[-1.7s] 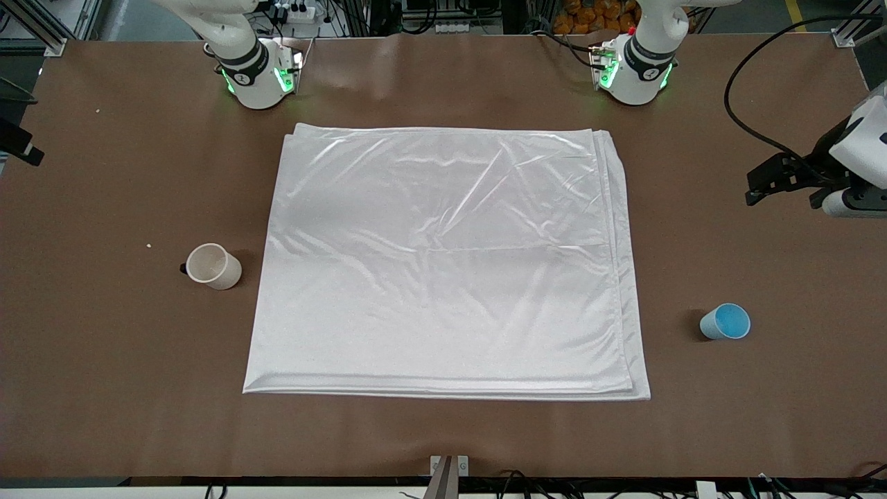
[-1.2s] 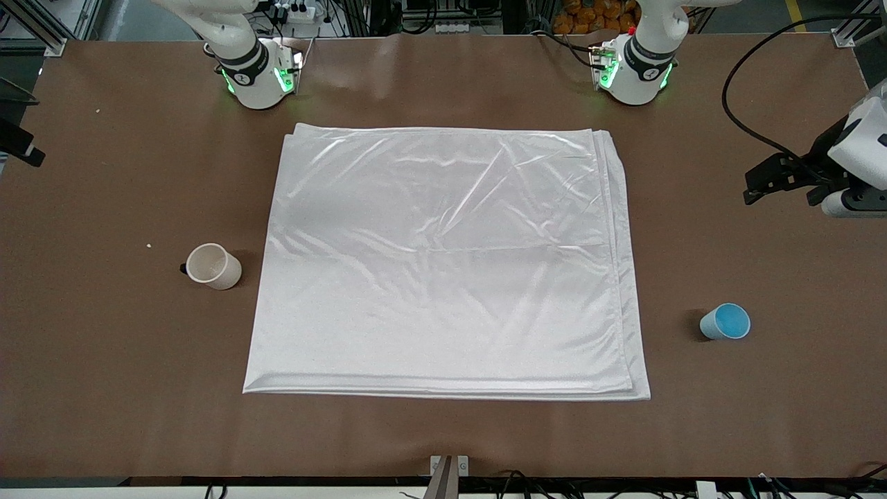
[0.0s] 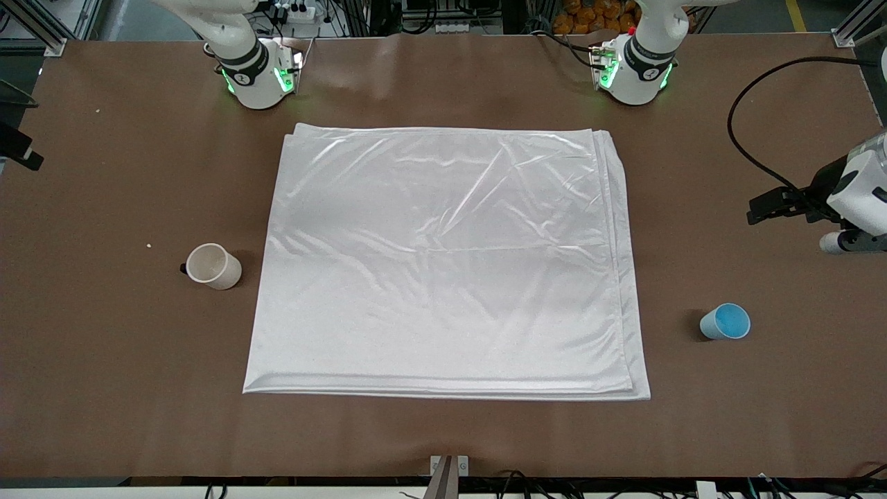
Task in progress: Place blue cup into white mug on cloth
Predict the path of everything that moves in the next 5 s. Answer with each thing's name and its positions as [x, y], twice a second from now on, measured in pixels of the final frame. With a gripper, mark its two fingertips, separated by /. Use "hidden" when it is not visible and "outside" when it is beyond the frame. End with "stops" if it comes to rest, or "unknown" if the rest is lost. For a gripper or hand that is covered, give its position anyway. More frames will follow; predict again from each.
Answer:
robot's left gripper: [751, 220]/[804, 218] [757, 240]/[810, 236] [756, 249]/[806, 245] [755, 255]/[804, 250] [756, 258]/[806, 254] [753, 263]/[802, 259] [753, 277]/[801, 273] [743, 293]/[789, 290] [749, 301]/[793, 299] stops
robot's right gripper: outside/[38, 165] outside/[34, 166] outside/[33, 166] outside/[41, 168] outside/[43, 168] outside/[45, 168] outside/[43, 168] outside/[48, 169] [5, 166]/[61, 174] [16, 173]/[70, 181] [37, 195]/[88, 203]

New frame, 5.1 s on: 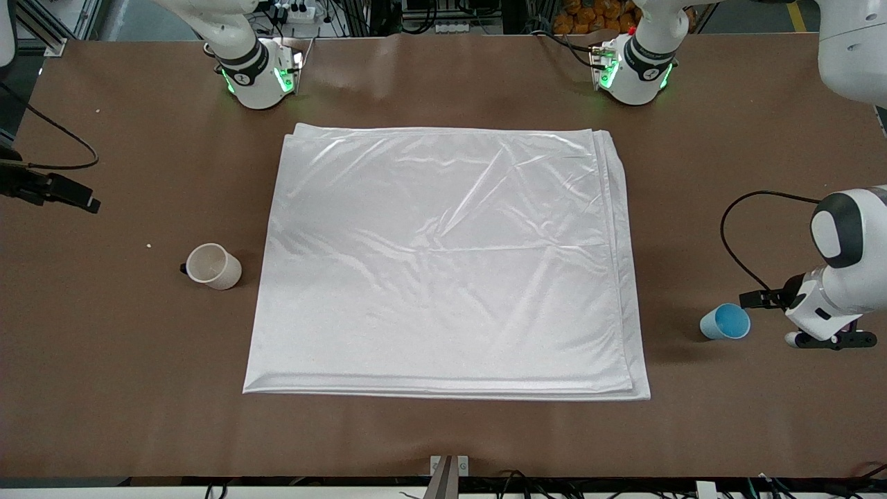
robot's left gripper: [744, 305]/[788, 303] [738, 310]/[780, 309] [730, 316]/[772, 315] [726, 318]/[766, 316] [724, 319]/[764, 318] [723, 321]/[763, 319] [732, 323]/[748, 323] [738, 324]/[743, 324] [744, 328]/[746, 328] [750, 329]/[752, 329] [751, 331]/[752, 331]
robot's right gripper: [46, 200]/[96, 208] [92, 218]/[136, 225] [122, 222]/[162, 229] [146, 235]/[182, 242] [160, 247]/[194, 253] [145, 250]/[179, 258] [138, 256]/[176, 255] [133, 261]/[171, 250] [135, 265]/[171, 246] [147, 274]/[176, 247] [159, 281]/[181, 249]

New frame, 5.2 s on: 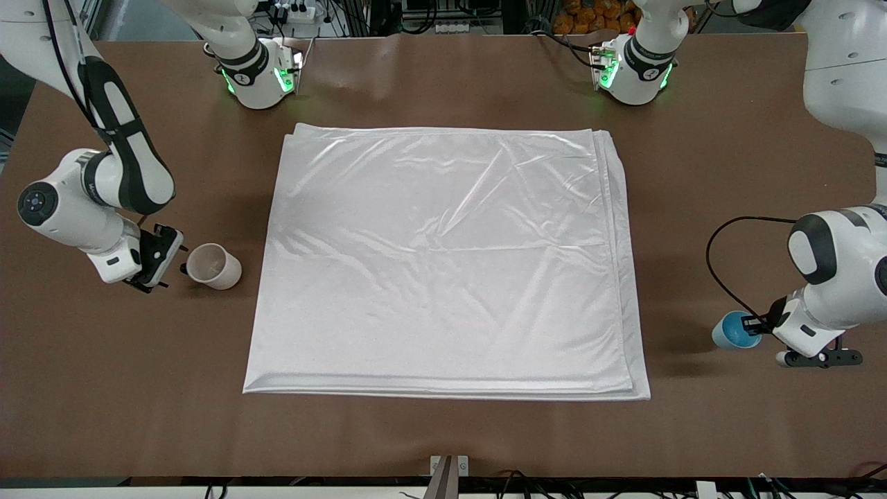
white mug: [213, 266] [213, 266] [216, 269] [216, 269] [212, 276] [191, 281] [203, 287] [285, 276] [372, 259] [409, 248] [427, 248]
blue cup: [737, 330] [737, 330] [739, 330] [743, 322] [746, 309] [747, 300] [740, 294] [710, 295] [674, 294] [632, 285] [600, 278]
robot's left gripper: [752, 332]/[753, 332] [752, 332]/[753, 332] [754, 332]/[755, 332] [758, 323]/[759, 323] [761, 310]/[763, 310] [765, 299]/[767, 299] [756, 296]/[758, 296] [725, 295]/[727, 295] [687, 293]/[689, 293] [652, 288]/[653, 287] [610, 277]/[611, 277]
robot's right gripper: [163, 284]/[182, 251] [175, 286]/[189, 253] [183, 290]/[195, 257] [184, 286]/[193, 260] [182, 284]/[185, 277] [158, 289]/[161, 282] [169, 302]/[172, 294] [253, 295]/[254, 286] [342, 278]/[342, 270] [388, 261]/[387, 254] [399, 265]/[399, 258]

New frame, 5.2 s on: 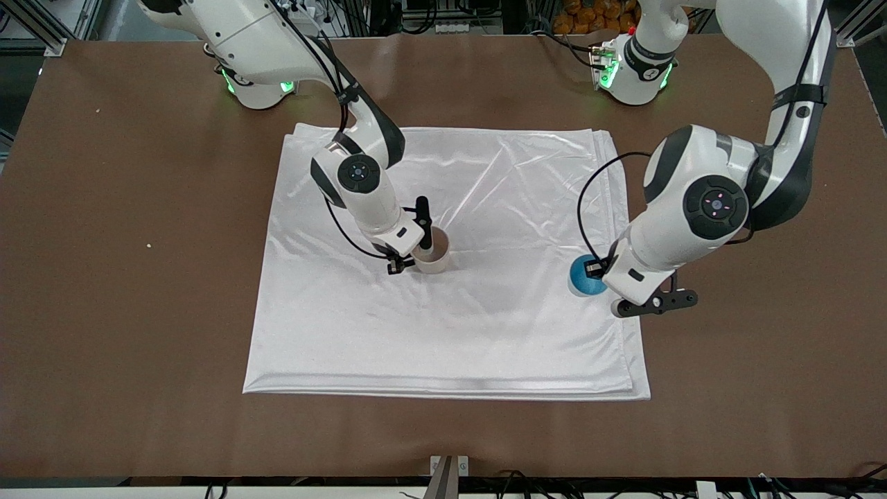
blue cup: [589, 276] [555, 264] [520, 249] [479, 233] [452, 232] [441, 239] [435, 244] [428, 249] stops
robot's left gripper: [602, 275]/[604, 275] [571, 264]/[573, 263] [537, 248]/[539, 247] [500, 232]/[502, 232] [467, 232]/[469, 232] [453, 231]/[454, 231] [438, 231]/[440, 231] [442, 243]/[444, 243] [431, 245]/[455, 243] [441, 262]/[480, 260] [510, 298]/[552, 295]
robot's right gripper: [401, 267]/[400, 260] [388, 279]/[388, 248] [303, 278]/[312, 236] [207, 262]/[231, 218] [128, 252]/[165, 208] [88, 243]/[140, 207] [82, 229]/[142, 210] [86, 213]/[144, 210] [70, 209]/[125, 211] stops

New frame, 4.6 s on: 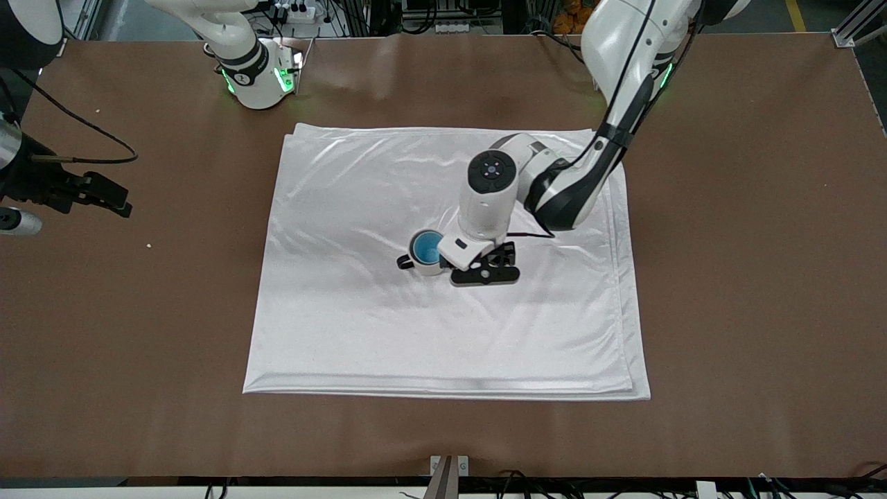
robot's left gripper: [454, 270]/[494, 268] [527, 305]/[569, 301] [629, 326]/[674, 324] [707, 317]/[753, 316] [734, 271]/[785, 269] [761, 238]/[815, 234] [768, 222]/[824, 218] [756, 208]/[814, 206] stops

